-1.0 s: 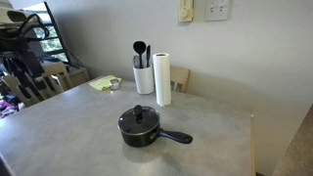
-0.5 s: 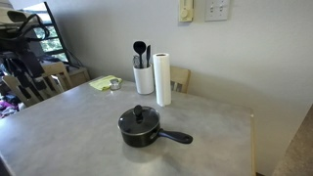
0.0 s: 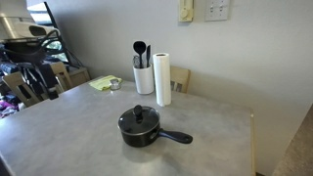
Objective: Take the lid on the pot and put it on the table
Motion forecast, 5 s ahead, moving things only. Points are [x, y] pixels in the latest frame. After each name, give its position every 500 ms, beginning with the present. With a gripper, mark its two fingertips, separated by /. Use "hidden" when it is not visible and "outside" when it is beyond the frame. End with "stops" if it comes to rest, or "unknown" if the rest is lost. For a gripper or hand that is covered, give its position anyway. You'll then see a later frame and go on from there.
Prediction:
gripper: [55, 97]/[41, 94] [72, 101]/[58, 97] [76, 97]/[61, 94] [110, 85]/[88, 87] [122, 86]/[100, 89] [136, 93]/[116, 95] [148, 100]/[128, 102] [151, 108]/[130, 109] [148, 114]/[130, 114] [140, 116]/[132, 116] [140, 114]/[131, 114]

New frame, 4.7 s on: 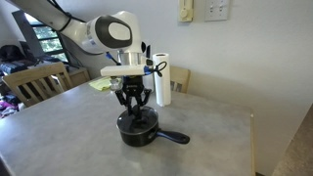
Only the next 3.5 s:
glass lid with black knob: [137, 120] [136, 110] [116, 109] [95, 109] [95, 114] [96, 119] [95, 122] [95, 125]
gripper: [140, 116]/[131, 116] [139, 105]/[131, 105] [124, 92]/[116, 92] [98, 103]/[90, 103] [92, 107]/[86, 107] [96, 113]/[90, 113] [93, 119]/[88, 118] [92, 122]/[88, 121]

